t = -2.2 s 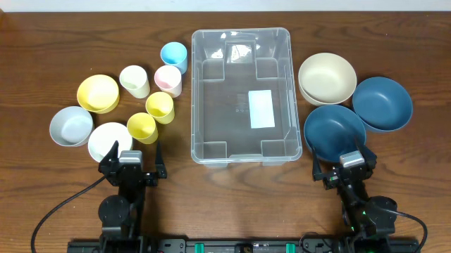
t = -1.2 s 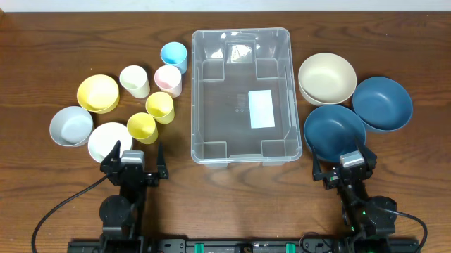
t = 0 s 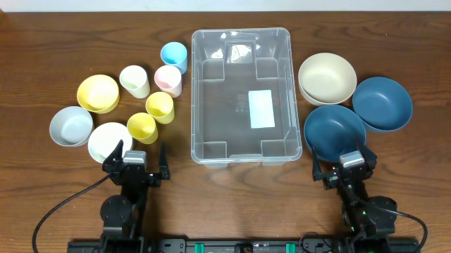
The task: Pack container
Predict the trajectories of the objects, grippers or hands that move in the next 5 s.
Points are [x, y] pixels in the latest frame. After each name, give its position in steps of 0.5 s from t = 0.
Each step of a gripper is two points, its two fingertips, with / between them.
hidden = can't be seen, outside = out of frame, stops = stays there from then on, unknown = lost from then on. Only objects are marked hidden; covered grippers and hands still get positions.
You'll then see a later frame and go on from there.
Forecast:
robot's right gripper: [314, 146]/[353, 136] [314, 146]/[353, 136] [308, 149]/[346, 136] [307, 148]/[345, 132] [343, 121]/[389, 120] [340, 121]/[380, 127] [370, 141]/[393, 158] [371, 146]/[389, 159] [363, 138]/[378, 149] [358, 145]/[368, 151] [361, 151]/[361, 151]

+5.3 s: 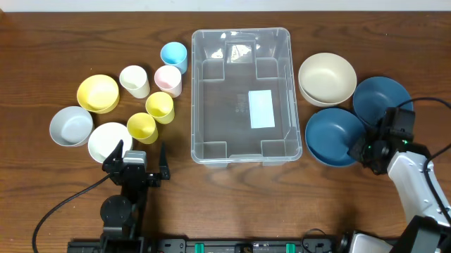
dark blue bowl: [335, 137] [327, 123] [318, 109] [276, 84] [240, 73] [242, 82] [247, 81] [250, 79] stops
robot's right gripper: [361, 154]/[361, 154] [384, 144]/[384, 144] [375, 113]/[375, 113] [301, 66]/[301, 66] [274, 65]/[274, 65] [272, 73]/[272, 73] [275, 72]/[275, 72] [271, 72]/[289, 67] [271, 57]/[294, 52] [259, 60]/[259, 60] [260, 79]/[260, 79]

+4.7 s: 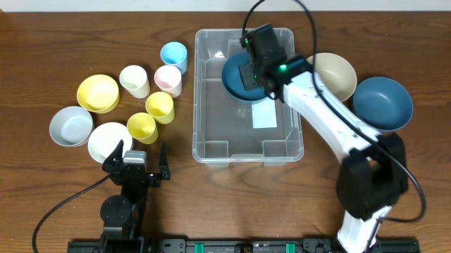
dark blue bowl: [382, 105] [382, 105] [382, 105] [382, 105] [382, 105] [382, 105] [382, 105] [382, 105] [382, 105] [385, 108] [398, 111]
robot's right gripper: [254, 71]/[254, 71] [263, 83]/[263, 83] [265, 87]/[265, 87] [275, 91]/[275, 91] [274, 86]/[275, 85] [301, 66]/[304, 65] [391, 88]/[394, 89] [369, 112]/[377, 114] [355, 109]/[375, 109] [348, 112]/[370, 111] [363, 121]/[363, 121]

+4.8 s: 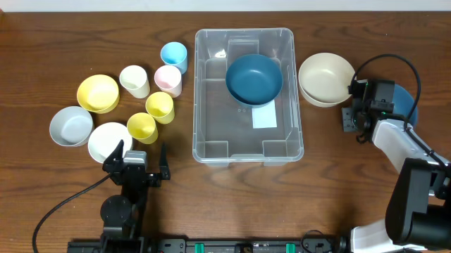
dark blue bowl: [388, 110] [414, 112] [359, 60] [280, 56] [262, 69] [259, 73] [255, 78] stops
robot's right gripper: [357, 116]/[358, 116] [374, 110]/[374, 110] [310, 72]/[310, 72] [248, 73]/[248, 73] [233, 87]/[240, 82] [249, 61]/[265, 52] [349, 65]/[375, 63] [322, 100]/[342, 92] [309, 116]/[326, 102] [319, 112]/[333, 99] [318, 110]/[331, 95]

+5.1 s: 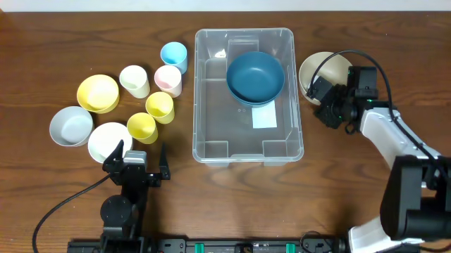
cream bowl: [327, 79] [347, 81] [352, 71] [334, 67] [285, 68] [270, 62] [263, 66] [256, 75] stops
robot's right gripper: [317, 112]/[329, 98] [327, 104]/[327, 104] [344, 59]/[344, 59] [294, 72]/[294, 72] [249, 72]/[249, 72] [238, 72]/[238, 72] [234, 71]/[240, 70] [218, 75]/[246, 65] [281, 71]/[320, 66] [371, 81]/[413, 92] [380, 82]/[422, 95]

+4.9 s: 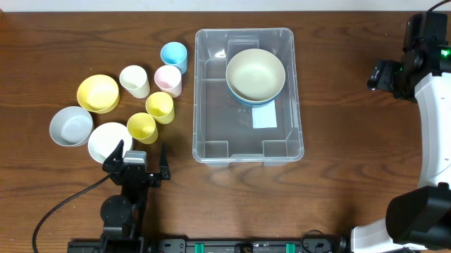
robot's left gripper: [125, 140]/[163, 143] [126, 140]/[163, 143] [124, 143]/[162, 145] [100, 136]/[145, 133] [106, 133]/[148, 129] [106, 135]/[140, 121] [120, 134]/[141, 126] [115, 133]/[136, 124] [117, 129]/[135, 122] [120, 132]/[138, 126] [126, 132]/[136, 129]

